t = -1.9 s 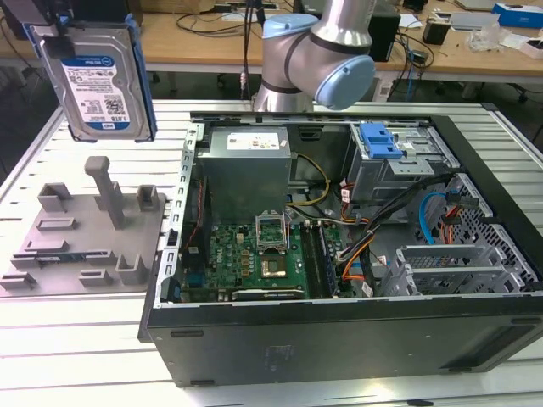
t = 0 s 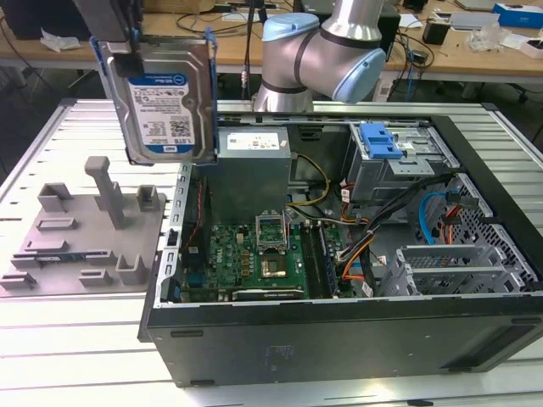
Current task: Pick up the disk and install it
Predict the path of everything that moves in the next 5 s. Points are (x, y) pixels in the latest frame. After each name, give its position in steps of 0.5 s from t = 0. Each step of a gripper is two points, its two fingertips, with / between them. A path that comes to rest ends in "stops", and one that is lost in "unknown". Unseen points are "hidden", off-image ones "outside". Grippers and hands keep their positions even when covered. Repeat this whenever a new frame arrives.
hard disk in blue caddy: (160, 102) (183, 107) (206, 112) (229, 117) (258, 125) (290, 133) (322, 142) (353, 152) (359, 153) stops
gripper: (137, 62)/(133, 74) (162, 66)/(158, 79) (182, 70)/(179, 83) (202, 75)/(200, 89) (230, 82)/(231, 96) (263, 90)/(265, 105) (295, 98)/(299, 114) (329, 106)/(336, 123) (336, 107)/(344, 124) stops

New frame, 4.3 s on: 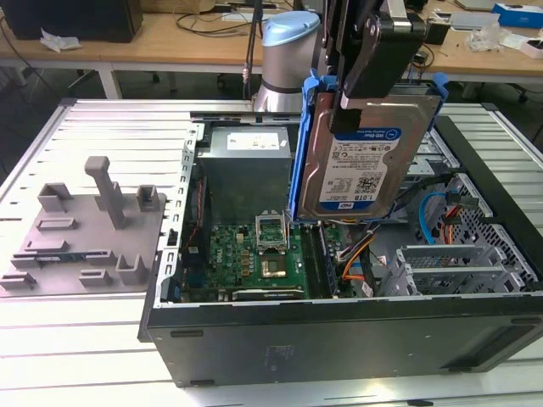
hard disk in blue caddy: (362, 153) (362, 153) (362, 153) (362, 153) (362, 153) (363, 155) (368, 159) (373, 161) (378, 162) (401, 164) (426, 165)
gripper: (336, 107)/(344, 124) (336, 107)/(344, 124) (336, 107)/(344, 124) (336, 107)/(344, 124) (336, 107)/(344, 124) (336, 108)/(344, 125) (342, 112)/(350, 131) (343, 113)/(350, 133) (347, 114)/(354, 134) (371, 115)/(380, 135) (400, 117)/(410, 137)

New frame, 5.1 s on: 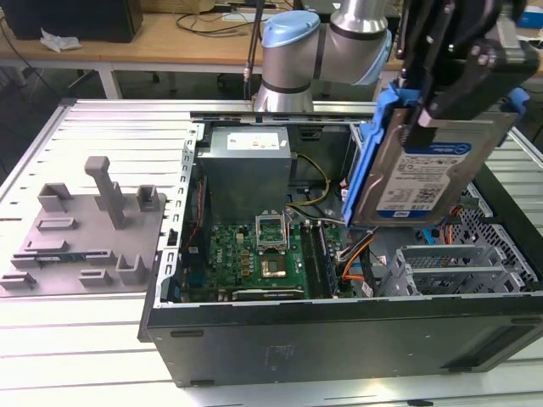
hard disk in blue caddy: (431, 165) (462, 167) (484, 171) (494, 175) (504, 180) (504, 180) stops
gripper: (404, 117)/(415, 137) (446, 119)/(459, 138) (470, 121)/(485, 140) (486, 126)/(502, 146) (490, 130)/(506, 150) (491, 131)/(506, 152) (490, 132)/(505, 152) stops

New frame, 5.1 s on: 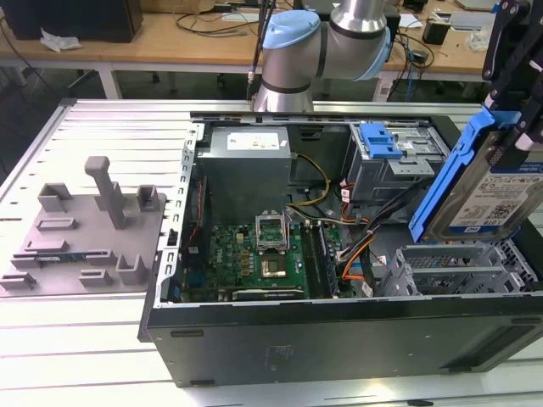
hard disk in blue caddy: (501, 184) (501, 186) (500, 188) (500, 191) (500, 194) (499, 196) (498, 198) (497, 200) (496, 202) stops
gripper: (487, 134)/(503, 155) (486, 137)/(502, 157) (485, 140)/(501, 161) (485, 143)/(501, 164) (485, 146)/(501, 167) (484, 150)/(499, 171) (483, 152)/(498, 173) (481, 154)/(497, 175) (481, 155)/(496, 176) stops

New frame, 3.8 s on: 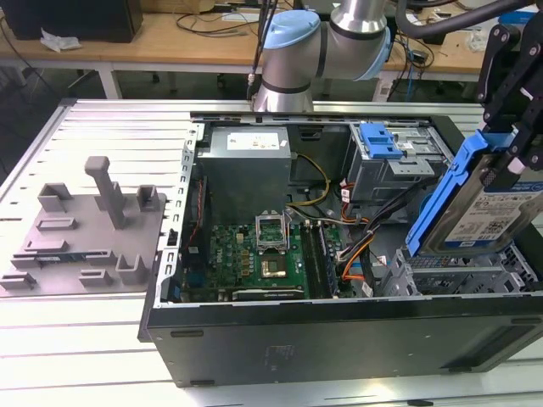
hard disk in blue caddy: (496, 201) (495, 203) (494, 205) (493, 207) (492, 209) (491, 211) (490, 214) (488, 217) (486, 220) (484, 223) (482, 225)
gripper: (481, 155)/(496, 176) (481, 156)/(496, 177) (480, 158)/(495, 180) (480, 160)/(495, 181) (480, 162)/(495, 183) (477, 166)/(492, 188) (476, 170)/(490, 191) (474, 173)/(488, 194) (472, 176)/(486, 197) (469, 180)/(483, 202) (468, 184)/(481, 205)

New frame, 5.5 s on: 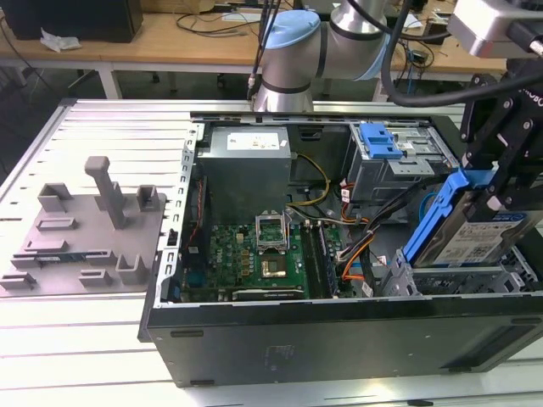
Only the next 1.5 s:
hard disk in blue caddy: (480, 228) (478, 231) (476, 235) (473, 238)
gripper: (466, 187)/(479, 209) (464, 190)/(477, 212) (462, 194)/(475, 215) (459, 199)/(472, 220)

